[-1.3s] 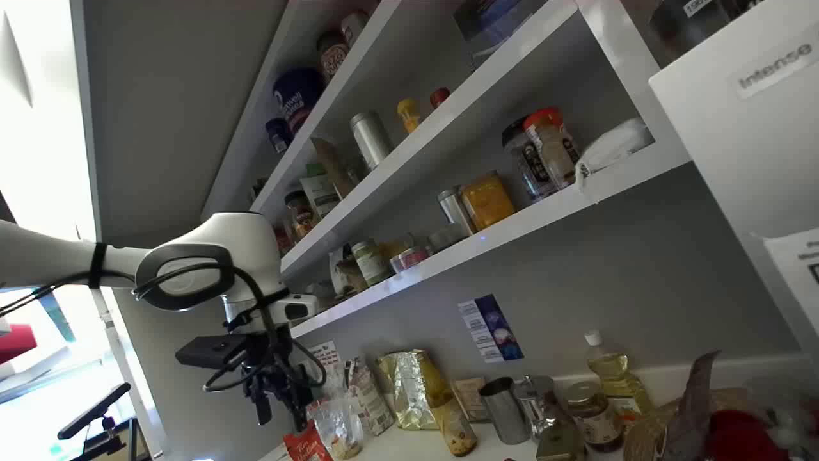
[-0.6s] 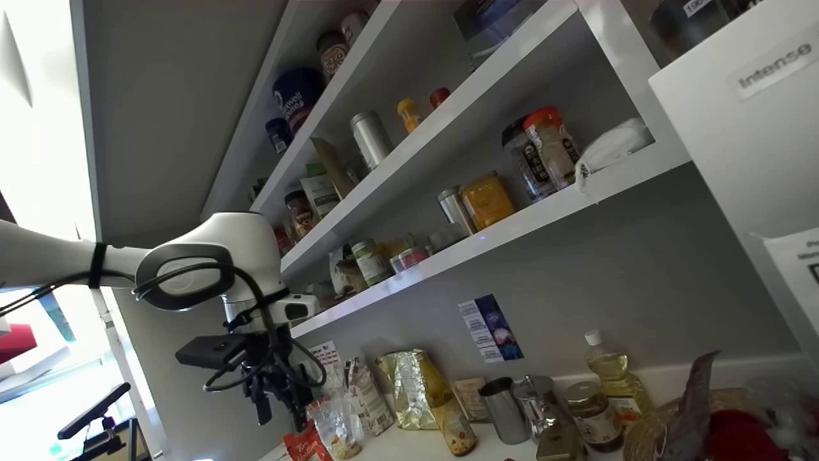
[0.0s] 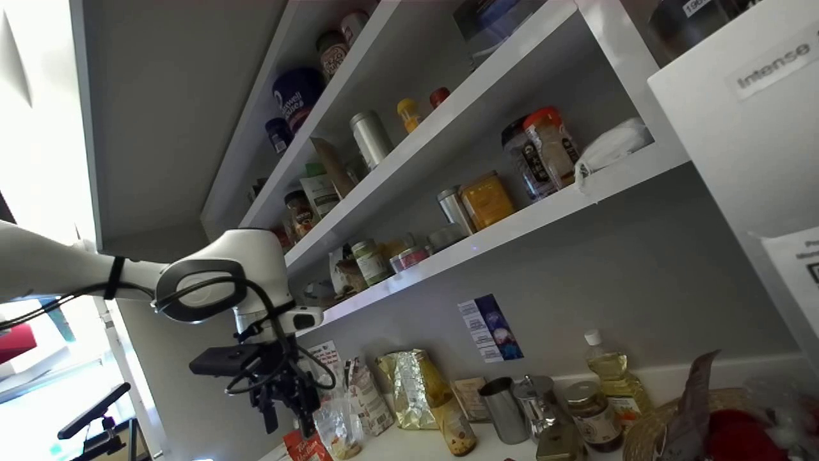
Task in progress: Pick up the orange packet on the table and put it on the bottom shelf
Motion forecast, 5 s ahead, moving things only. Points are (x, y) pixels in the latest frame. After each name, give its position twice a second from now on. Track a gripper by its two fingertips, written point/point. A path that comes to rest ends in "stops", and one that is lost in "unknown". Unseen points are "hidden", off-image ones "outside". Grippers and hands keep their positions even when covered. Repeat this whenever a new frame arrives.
orange Tim Hortons packet: (311, 457) (311, 457) (311, 457) (311, 457) (311, 457) (311, 457) (311, 457) (313, 457) (315, 456) (317, 451) (322, 429)
gripper: (309, 441)/(276, 434) outside outside outside outside outside outside outside outside outside (308, 456)/(308, 456)

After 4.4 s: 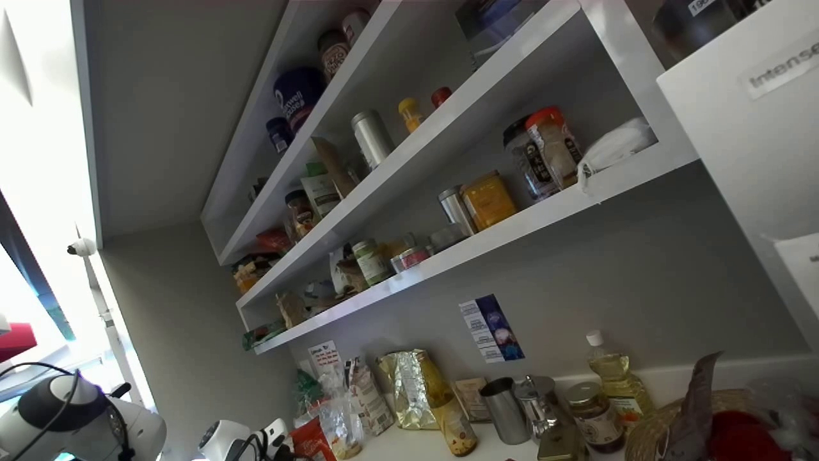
orange Tim Hortons packet: (316, 456) (321, 434) (326, 411) (369, 373) (418, 332) (449, 235) (425, 188) (431, 191) (438, 195) (462, 181) (477, 175)
gripper: outside outside (317, 427)/(317, 427) (356, 399)/(355, 399) (416, 350)/(416, 349) (451, 256)/(451, 255) (429, 208)/(428, 208) (420, 211)/(420, 211) (436, 218)/(435, 218) (465, 202)/(464, 202) (479, 195)/(477, 196)

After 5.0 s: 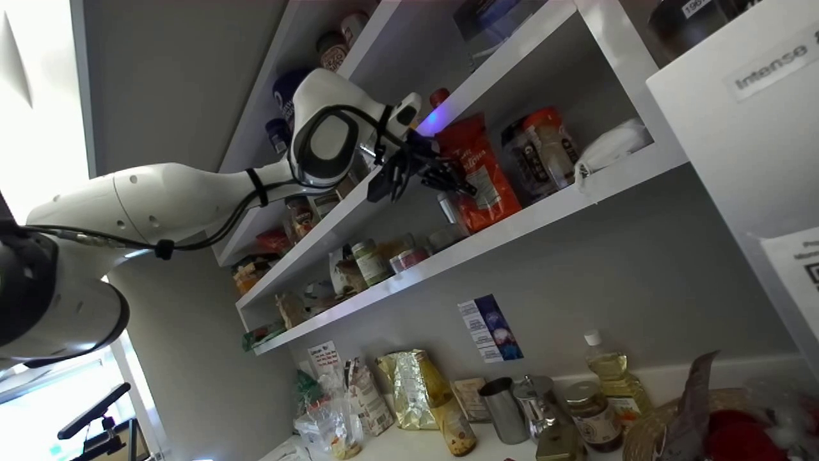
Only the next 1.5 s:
gripper: (479, 195)/(477, 196) (485, 201)/(470, 209) (465, 195)/(447, 211) (420, 251)/(401, 260)

